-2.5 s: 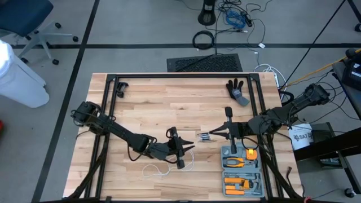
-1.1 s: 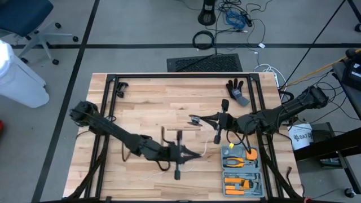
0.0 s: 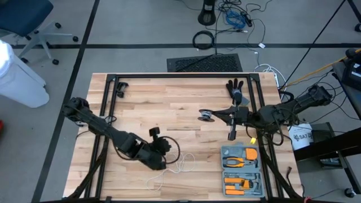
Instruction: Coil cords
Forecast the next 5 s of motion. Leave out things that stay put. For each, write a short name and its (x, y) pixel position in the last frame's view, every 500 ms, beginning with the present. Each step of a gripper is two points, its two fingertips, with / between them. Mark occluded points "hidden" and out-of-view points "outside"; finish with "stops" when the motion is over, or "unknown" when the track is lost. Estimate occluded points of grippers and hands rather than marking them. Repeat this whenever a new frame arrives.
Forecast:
black spool: (206, 116) (207, 120) (207, 124) (206, 128) (206, 127) (206, 127) (206, 126) (206, 126) (206, 126) (207, 129) (207, 130)
robot's left gripper: (170, 146)/(170, 146) (173, 143)/(176, 154) (183, 130)/(187, 141) (178, 114)/(180, 126) (186, 131)/(187, 143) (192, 130)/(192, 141) (191, 121)/(194, 132) (198, 125)/(199, 136) (203, 128)/(204, 136) (203, 134)/(203, 135) (201, 137)/(201, 138)
robot's right gripper: (212, 113)/(212, 113) (213, 118)/(213, 118) (211, 122)/(211, 122) (212, 125)/(212, 125) (212, 124)/(212, 124) (212, 124)/(212, 124) (211, 123)/(211, 123) (211, 123)/(211, 123) (211, 123)/(211, 123) (212, 126)/(212, 126) (212, 127)/(212, 127)

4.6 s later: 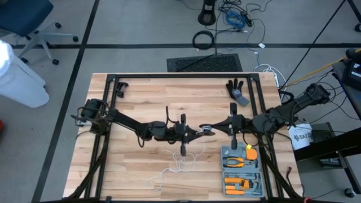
black spool: (207, 130) (207, 130) (207, 130) (207, 130) (205, 128) (197, 120) (198, 112) (203, 114) (205, 123) (204, 127) (203, 129)
robot's left gripper: (203, 134)/(203, 135) (200, 137)/(200, 139) (199, 135)/(199, 142) (199, 138)/(199, 139) (191, 130)/(191, 130) (196, 139)/(196, 139) (201, 149)/(201, 149) (197, 149)/(197, 152) (186, 138)/(186, 147) (185, 133)/(186, 141) (194, 136)/(195, 145)
robot's right gripper: (212, 127)/(212, 127) (212, 127)/(212, 127) (212, 126)/(212, 126) (212, 126)/(212, 126) (211, 124)/(211, 124) (200, 117)/(200, 117) (203, 109)/(203, 109) (209, 111)/(209, 111) (210, 120)/(210, 120) (208, 125)/(208, 125) (208, 126)/(208, 126)

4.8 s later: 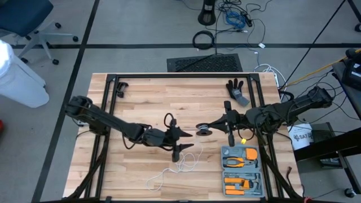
black spool: (204, 129) (203, 129) (203, 128) (203, 127) (203, 128) (204, 128) (202, 127) (198, 120) (197, 120) (200, 129) (205, 139)
robot's left gripper: (193, 135)/(194, 144) (195, 135)/(196, 144) (196, 134)/(197, 142) (196, 136)/(196, 141) (196, 137)/(196, 137) (191, 131)/(191, 131) (185, 127)/(185, 127) (195, 138)/(195, 138) (196, 151)/(196, 151) (187, 151)/(187, 153) (181, 156)/(179, 165)
robot's right gripper: (208, 126)/(208, 126) (208, 125)/(208, 125) (208, 125)/(208, 125) (207, 124)/(207, 124) (207, 124)/(207, 124) (208, 126)/(208, 126) (206, 125)/(206, 125) (203, 116)/(203, 116) (201, 116)/(201, 116) (204, 122)/(204, 122) (209, 137)/(209, 137)

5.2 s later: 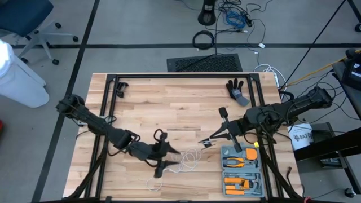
black spool: (207, 143) (205, 138) (204, 137) (202, 137) (200, 136) (197, 134) (193, 128) (190, 122) (190, 121) (192, 121) (195, 125)
robot's left gripper: (181, 152)/(180, 162) (193, 143)/(195, 151) (195, 140)/(198, 152) (199, 141)/(201, 153) (198, 140)/(199, 143) (191, 138)/(191, 138) (185, 138)/(185, 138) (193, 150)/(193, 150) (193, 150)/(193, 150) (191, 157)/(191, 158) (186, 155)/(186, 156)
robot's right gripper: (209, 137)/(209, 137) (207, 132)/(207, 132) (207, 131)/(207, 131) (207, 131)/(207, 131) (203, 131)/(203, 131) (202, 132)/(202, 132) (197, 124)/(197, 124) (194, 119)/(194, 119) (194, 118)/(194, 118) (198, 118)/(198, 118) (199, 118)/(199, 118)

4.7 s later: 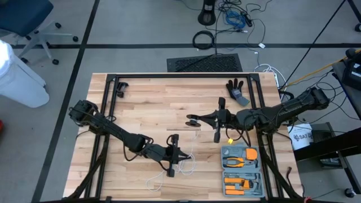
black spool: (193, 121) (197, 127) (209, 148) (211, 151) (210, 149) (210, 149) (209, 148) stops
robot's left gripper: (190, 158)/(190, 158) (185, 153)/(185, 153) (182, 155)/(181, 165) (191, 156)/(190, 167) (197, 150)/(198, 161) (204, 155)/(204, 166) (202, 157)/(202, 161) (195, 155)/(195, 155) (196, 150)/(197, 160) (199, 152)/(199, 160) (200, 153)/(200, 157)
robot's right gripper: (199, 118)/(199, 118) (202, 124)/(202, 124) (212, 143)/(212, 143) (213, 145)/(213, 145) (212, 144)/(212, 144) (212, 142)/(212, 142) stops

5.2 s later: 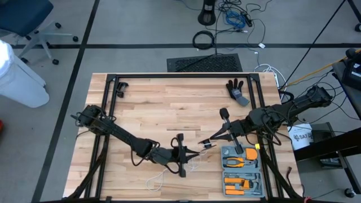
black spool: (207, 144) (206, 142) (196, 130) (189, 122) (194, 121) (199, 120) (202, 125) (202, 134) (200, 139) stops
robot's left gripper: (200, 153)/(200, 154) (185, 142)/(185, 142) (170, 140)/(170, 140) (192, 161)/(192, 161) (196, 160)/(196, 160) (189, 154)/(189, 154) (179, 151)/(180, 157) (179, 148)/(181, 156) (182, 143)/(184, 151) (184, 147)/(186, 156) (195, 145)/(197, 153)
robot's right gripper: (210, 139)/(210, 139) (209, 137)/(209, 137) (200, 127)/(200, 127) (194, 120)/(194, 120) (196, 116)/(196, 116) (204, 116)/(204, 116) (209, 118)/(209, 118) (207, 130)/(207, 130) (204, 142)/(204, 142) (206, 139)/(206, 139) (205, 134)/(205, 134)

